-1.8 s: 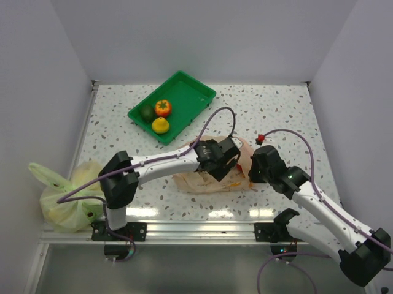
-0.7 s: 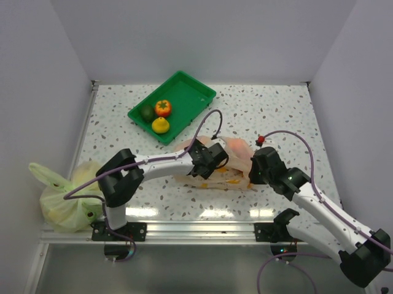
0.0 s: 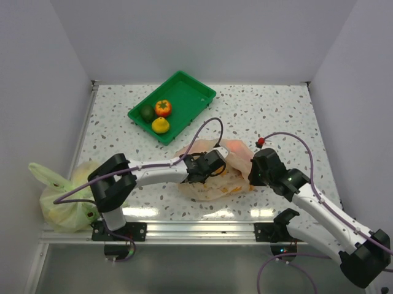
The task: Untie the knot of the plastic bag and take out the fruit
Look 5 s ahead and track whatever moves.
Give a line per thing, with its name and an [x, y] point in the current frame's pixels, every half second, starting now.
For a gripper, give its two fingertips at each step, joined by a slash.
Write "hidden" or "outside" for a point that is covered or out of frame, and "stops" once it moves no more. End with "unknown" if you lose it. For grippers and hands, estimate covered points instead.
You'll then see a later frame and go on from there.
green grapes: hidden [222, 170] [219, 132] [190, 105] [179, 106] [176, 111] stops
robot's left gripper: [198, 169]/[202, 173] [212, 171]/[216, 175] [214, 139]/[219, 142] [180, 95]/[185, 96] [170, 101]/[186, 104] [173, 104]/[194, 109] [197, 151]/[217, 156] [205, 168]/[223, 173] [198, 160]/[217, 164] [200, 153]/[219, 157] [204, 153]/[217, 155]

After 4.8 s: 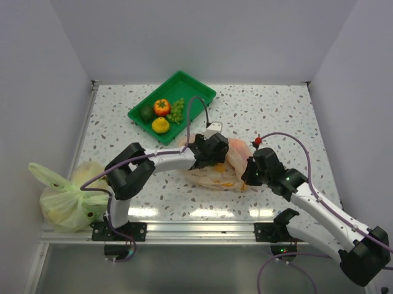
green and orange mango: hidden hidden [216, 164] [214, 123] [196, 96] [194, 101] stops
robot's left gripper: [203, 151]/[220, 154] [202, 158]/[215, 162] [202, 167]/[214, 175] [203, 122]/[217, 127] [184, 99]/[197, 101] [177, 100]/[194, 104] [177, 108]/[198, 114] [198, 150]/[215, 161] [197, 157]/[208, 165] [184, 149]/[200, 158] [179, 146]/[197, 154]

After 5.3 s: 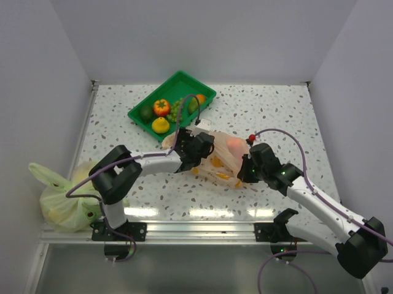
pink peach: hidden hidden hidden [211, 151] [205, 124] hidden hidden [177, 91] stops
robot's left gripper: [181, 139]/[200, 145] [190, 141]/[201, 144] [187, 151]/[199, 157] [196, 156]/[207, 163] [195, 126]/[207, 132] [173, 95]/[186, 96] [166, 96]/[183, 96] [166, 106]/[186, 110] [164, 134]/[185, 142] [163, 156]/[184, 164] [167, 169]/[183, 174]
robot's right gripper: [238, 176]/[238, 176] [236, 177]/[236, 177] [239, 163]/[239, 163] [239, 165]/[239, 165] [243, 175]/[243, 175] [244, 176]/[244, 176] [244, 176]/[244, 176] [240, 166]/[247, 165] [232, 151]/[253, 144] [229, 164]/[248, 155] [237, 158]/[237, 158]

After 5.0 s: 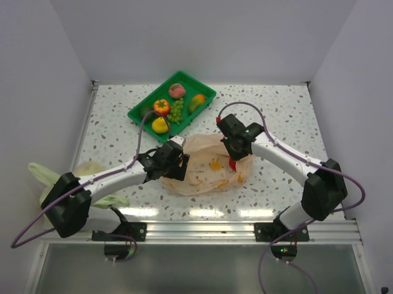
orange plastic bag: [209, 165] [204, 172] [206, 166] [207, 166] [207, 168] [207, 169] [206, 170] stops
red apple: [235, 163] [207, 175] [204, 169] [204, 168] [205, 167] [206, 168] hidden [207, 153] [187, 116] [174, 101] [166, 101]
orange-yellow peach: hidden [196, 159] [203, 150] [199, 152] [202, 151] hidden hidden hidden [203, 149] stops
robot's left gripper: [167, 169]/[183, 174] [181, 169]/[182, 170] [177, 165]/[183, 167] [167, 147]/[188, 153] [195, 156]/[211, 169] [197, 159]/[213, 173] [195, 163]/[210, 175] [197, 151]/[212, 161] [162, 102]/[181, 104] [163, 102]/[179, 103] [155, 105]/[172, 105]
robot's right gripper: [237, 157]/[237, 157] [214, 164]/[214, 164] [229, 166]/[229, 166] [224, 165]/[224, 165] [226, 169]/[226, 169] [227, 173]/[227, 173] [223, 176]/[223, 176] [223, 177]/[223, 177] [224, 176]/[224, 176] [227, 178]/[227, 178] [227, 178]/[227, 178]

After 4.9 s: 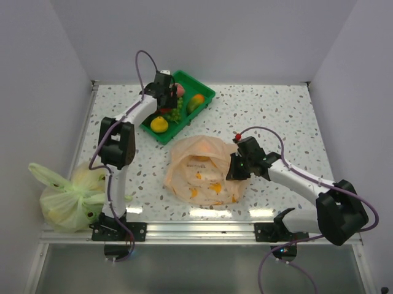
orange plastic bag: [204, 170] [205, 170] [208, 170] [208, 169] [208, 167] [207, 164] [209, 163] [209, 163] [211, 158] [218, 162] [221, 162]
red apple: [168, 98] [159, 114] [157, 117] stops
orange-yellow peach: [203, 149] [204, 149] [204, 151] [204, 151] hidden hidden hidden hidden [206, 153] [185, 109] [175, 106]
orange tomato: [163, 106] hidden [154, 104] [154, 104] [154, 104] [154, 104] [154, 104] [154, 104] [154, 104] hidden hidden
robot's left gripper: [157, 105]/[172, 105] [159, 99]/[180, 100] [175, 144]/[197, 148] [192, 162]/[211, 167] [194, 158]/[214, 161] [194, 151]/[214, 153] [203, 147]/[217, 150] [201, 152]/[216, 156] [200, 164]/[213, 172] [181, 116]/[196, 121] [164, 109]/[178, 108]
robot's right gripper: [227, 178]/[227, 178] [229, 177]/[229, 177] [229, 175]/[229, 175] [228, 171]/[228, 171] [226, 173]/[226, 173] [224, 174]/[224, 174] [223, 176]/[223, 176] [226, 173]/[226, 173] [233, 167]/[233, 167] [242, 171]/[242, 171] [244, 172]/[244, 172]

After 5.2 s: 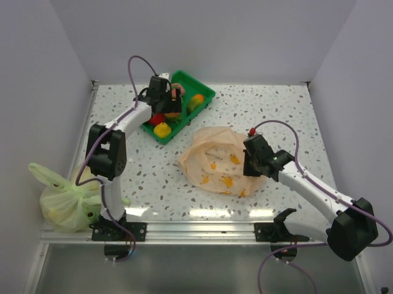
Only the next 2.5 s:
orange plastic bag: [221, 162] [232, 151] [283, 142] [290, 154] stops
robot's left gripper: [162, 110]/[181, 109] [144, 98]/[166, 97] [100, 142]/[123, 134] [80, 154]/[105, 144] [61, 167]/[86, 158] [67, 170]/[90, 160]
robot's right gripper: [246, 171]/[246, 171] [259, 157]/[259, 157] [291, 152]/[291, 152] [285, 145]/[307, 157] [309, 155]/[337, 162] [301, 162]/[327, 168]

